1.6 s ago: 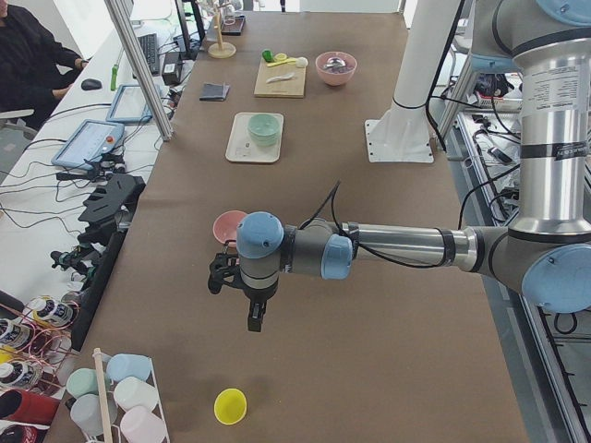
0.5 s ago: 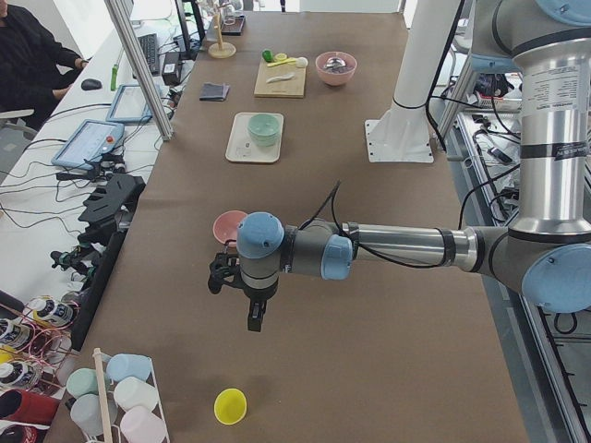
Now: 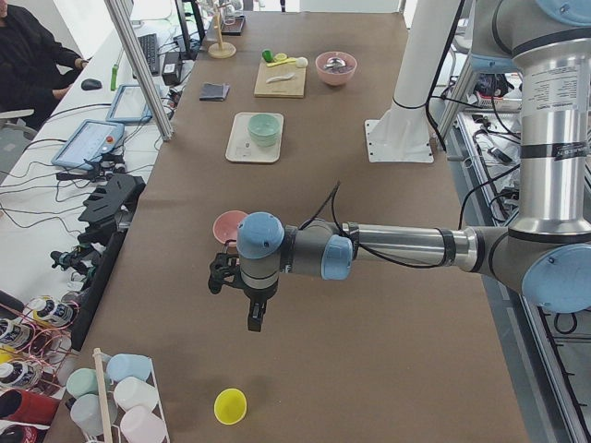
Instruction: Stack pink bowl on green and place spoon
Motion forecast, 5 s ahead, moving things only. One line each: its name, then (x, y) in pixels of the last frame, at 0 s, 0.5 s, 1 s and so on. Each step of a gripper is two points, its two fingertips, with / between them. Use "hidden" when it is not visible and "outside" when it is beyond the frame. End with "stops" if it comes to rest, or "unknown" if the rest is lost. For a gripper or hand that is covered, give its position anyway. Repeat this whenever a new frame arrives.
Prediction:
robot's left gripper: (257, 324)/(264, 291) (257, 324)/(263, 290) (256, 323)/(263, 290) (256, 323)/(263, 290) (256, 322)/(263, 289) (254, 320)/(261, 287) (253, 320)/(261, 287) (243, 308)/(253, 276) (226, 281)/(241, 253) (215, 258)/(226, 232) (224, 258)/(231, 235)

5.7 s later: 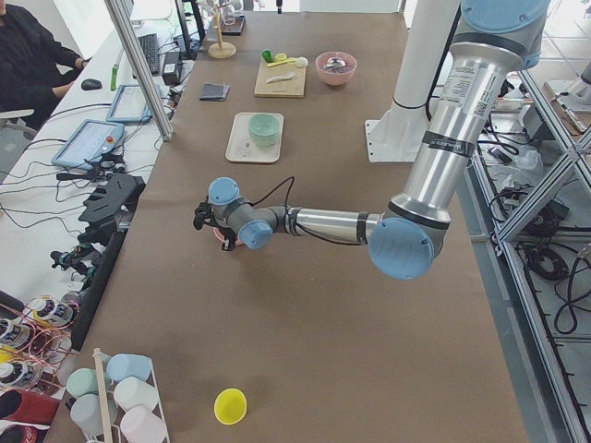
white spoon: (281, 78) (281, 78) (281, 78) (281, 78) (281, 78) (281, 78) (281, 78) (281, 78) (281, 78) (278, 75) (274, 68)
robot's left gripper: (232, 247)/(234, 239) (225, 229)/(225, 228) (215, 197)/(215, 196) (215, 190)/(215, 189) (215, 190)/(215, 189) (215, 190)/(215, 189) stops
robot's right gripper: (278, 13)/(277, 6) (276, 17)/(275, 11) (272, 38)/(273, 31) (275, 67)/(272, 60) (278, 77)/(273, 69) (278, 82)/(273, 74) (274, 82)/(270, 75) (274, 82)/(270, 75) (273, 81)/(271, 76) (273, 79)/(272, 77) (269, 72)/(268, 70)

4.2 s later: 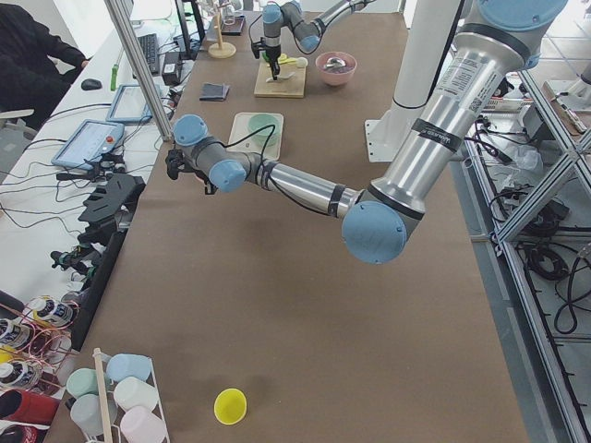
small pink bowl: hidden hidden (218, 144) (225, 139) (239, 131) (253, 122) (261, 119) stops
white spoon: (281, 78) (276, 72) (272, 65) (268, 61) (266, 59) (263, 58) stops
robot's left gripper: (215, 188)/(215, 186) (215, 188)/(215, 186) (217, 174)/(217, 173) (235, 138)/(234, 137) (251, 123)/(251, 122) (260, 124)/(259, 123) (262, 126)/(262, 125) (267, 127)/(267, 126) (270, 130)/(270, 129) (271, 129)/(271, 128) (266, 132)/(265, 128)
robot's right gripper: (273, 79)/(272, 78) (271, 76)/(270, 75) (266, 68)/(265, 66) (259, 58)/(258, 56) (256, 56)/(256, 55) (256, 58)/(256, 56) stops

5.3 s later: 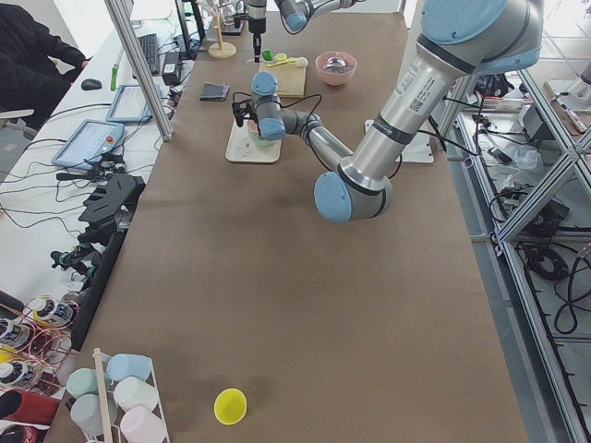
white spoon: (260, 61) (260, 81) (258, 98) (255, 112) (257, 121) stops
robot's left gripper: (259, 137)/(256, 124) (238, 151)/(230, 130) (230, 160)/(223, 139) (229, 163)/(221, 141) (228, 165)/(220, 143) (203, 197)/(204, 173) (184, 266)/(195, 242) (193, 303)/(208, 274) (219, 333)/(228, 300) (224, 338)/(233, 305) (226, 340)/(234, 306)
robot's right gripper: (254, 62)/(254, 61) (254, 76)/(254, 75) (248, 107)/(248, 106) (245, 112)/(246, 110) (241, 105)/(244, 100) (235, 74)/(237, 65) (250, 44)/(248, 31) (267, 21)/(264, 11) (276, 3)/outside (285, 2)/outside (293, 4)/outside

